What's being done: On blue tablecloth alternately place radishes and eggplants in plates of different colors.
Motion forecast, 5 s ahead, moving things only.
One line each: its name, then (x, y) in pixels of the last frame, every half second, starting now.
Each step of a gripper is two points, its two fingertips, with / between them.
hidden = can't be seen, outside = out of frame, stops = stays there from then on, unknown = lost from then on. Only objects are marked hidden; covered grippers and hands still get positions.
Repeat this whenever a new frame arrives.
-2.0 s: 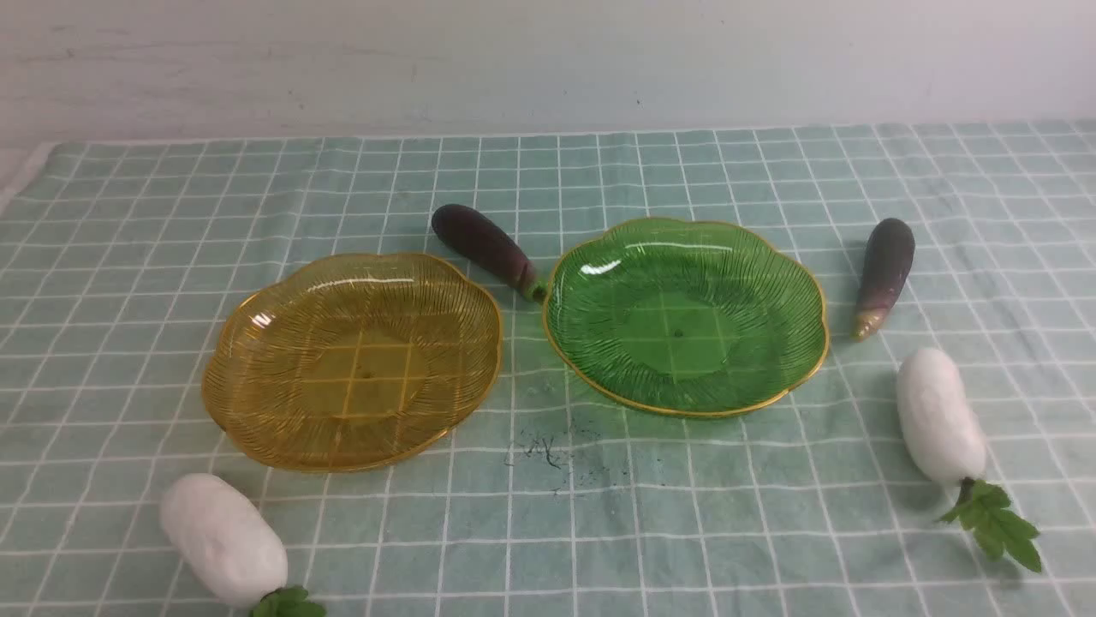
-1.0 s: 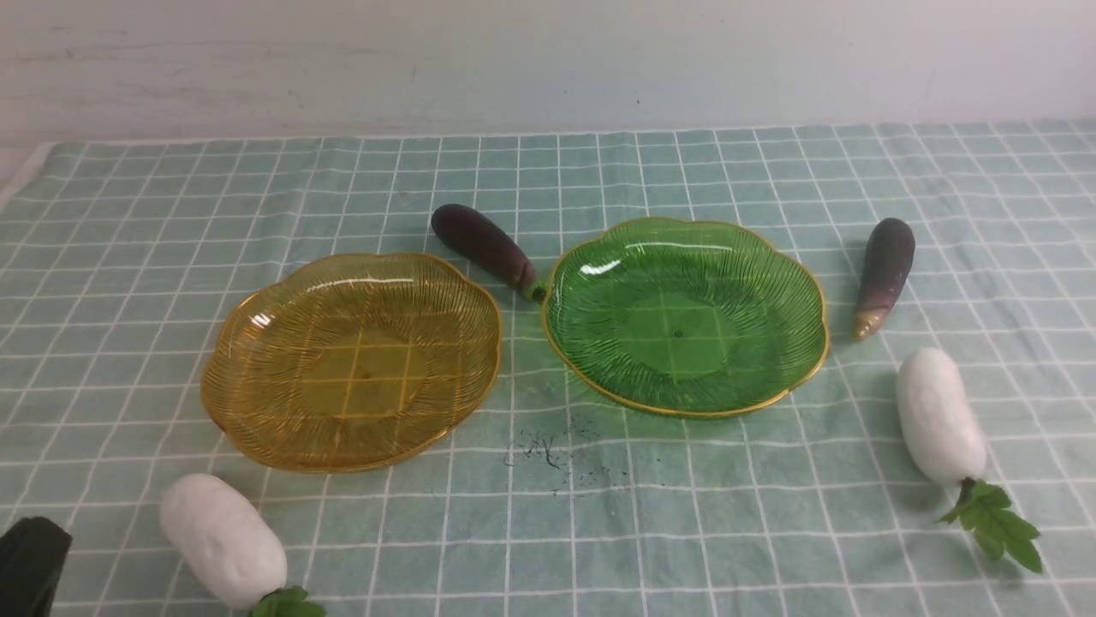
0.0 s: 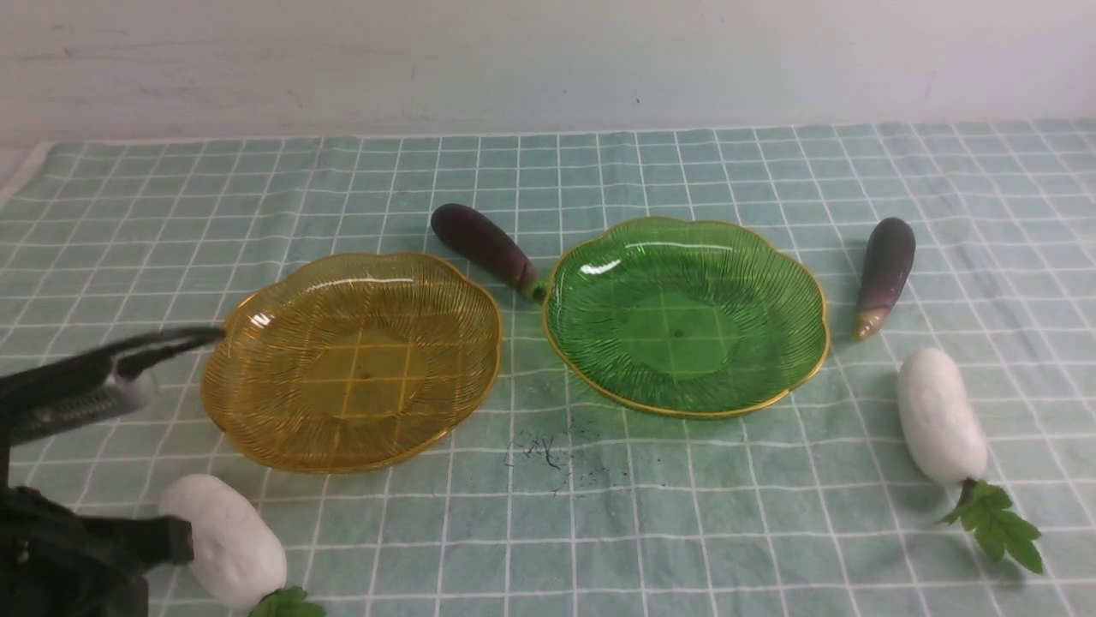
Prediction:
white radish with leaves: (231, 547) (231, 547) (231, 547) (190, 588) (263, 385) (313, 281) (327, 323) (337, 351) stops
white radish with leaves: (956, 446) (956, 446) (956, 446) (956, 446) (956, 446) (930, 406) (865, 307) (711, 264) (434, 329) (395, 375) (397, 375)
robot's left gripper: (132, 594)/(136, 592) (181, 523)/(198, 514) (188, 562)/(272, 512) (173, 596)/(244, 566) (221, 320)/(286, 313) (299, 307)/(353, 302) (293, 327)/(358, 323) (268, 185)/(283, 185) (210, 221)/(210, 221) (220, 205)/(220, 205) (358, 150)/(358, 150)
robot's right gripper: outside outside outside (1070, 558)/(1070, 558) (1038, 421)/(1069, 418) (911, 401)/(999, 397) (919, 411)/(981, 412) (612, 219)/(664, 225) (388, 297)/(439, 305) (409, 263)/(478, 268) outside

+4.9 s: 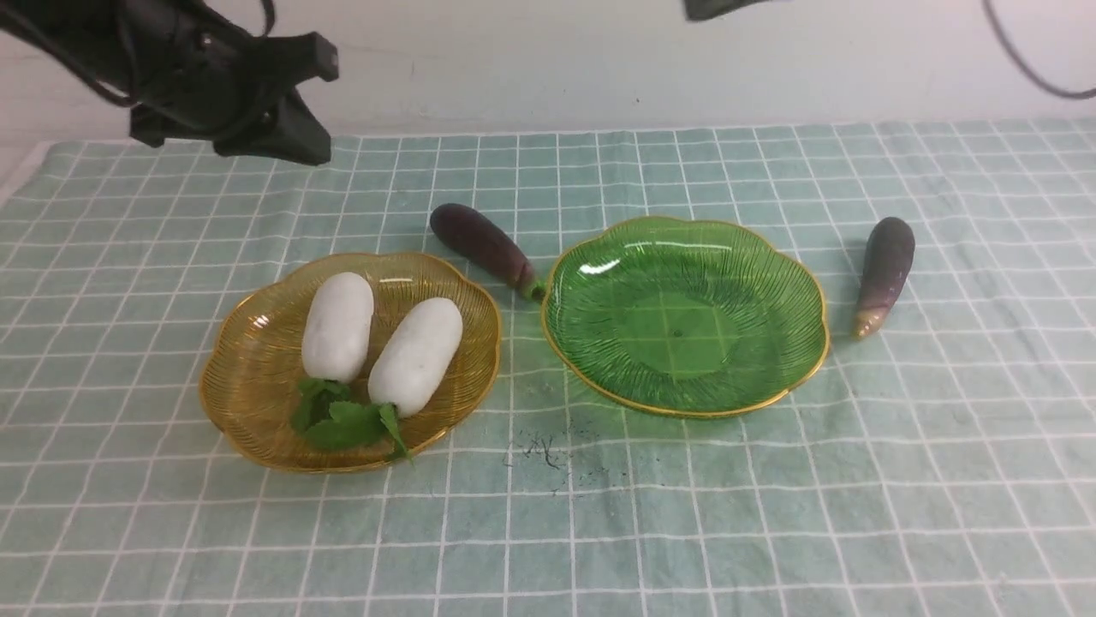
purple eggplant with green stem: (486, 249) (486, 249) (487, 246) (491, 231) (570, 106) (642, 269) (641, 294) (661, 300) (671, 305) stops
purple eggplant with tan stem: (884, 274) (884, 274) (884, 274) (884, 274) (884, 274) (884, 274) (876, 262) (840, 203) (729, 254) (719, 315) (721, 315)
robot's left gripper: (323, 149)/(323, 149) (445, 201)/(473, 192) (447, 239)/(504, 218) (478, 225)/(504, 213) (536, 97)/(566, 88) (623, 249)/(665, 258) (627, 189)/(649, 191) (554, 23)/(554, 23) (244, 225)/(244, 225) outside outside
robot's right gripper: (677, 16)/(680, 16) (887, 53)/(887, 53) (886, 109)/(886, 109) (885, 108)/(885, 108) (992, 90)/(992, 90) (914, 229)/(949, 240) (861, 282)/(911, 301) (885, 249)/(915, 261) (727, 255)/(757, 261) (754, 223)/(808, 227) outside

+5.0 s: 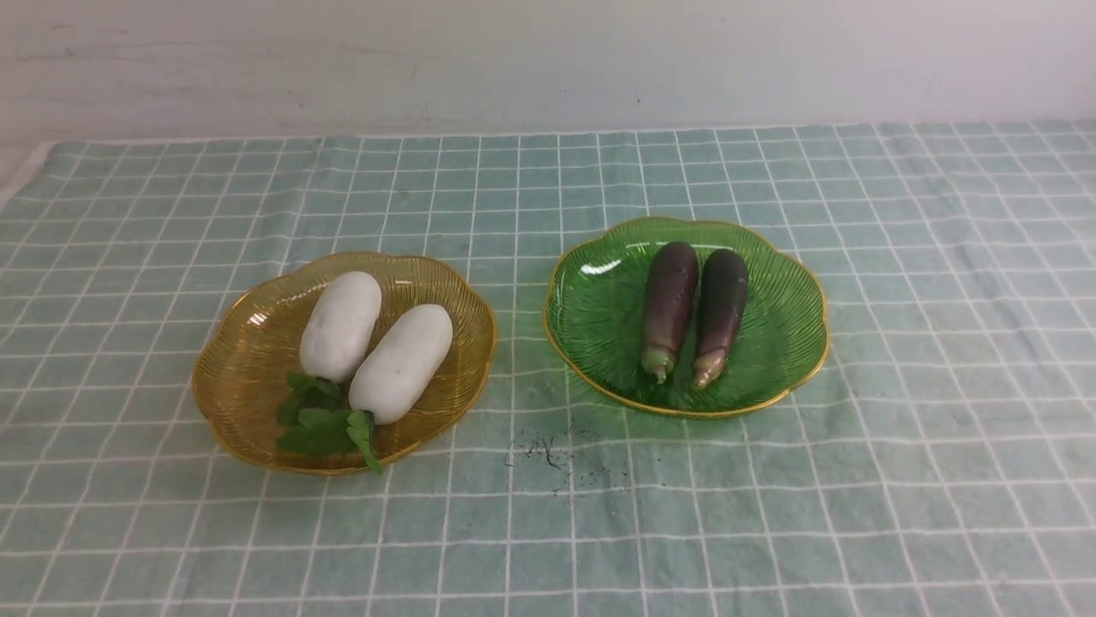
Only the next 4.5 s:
robot's left gripper: outside outside outside outside (17, 450)/(17, 450) outside stops

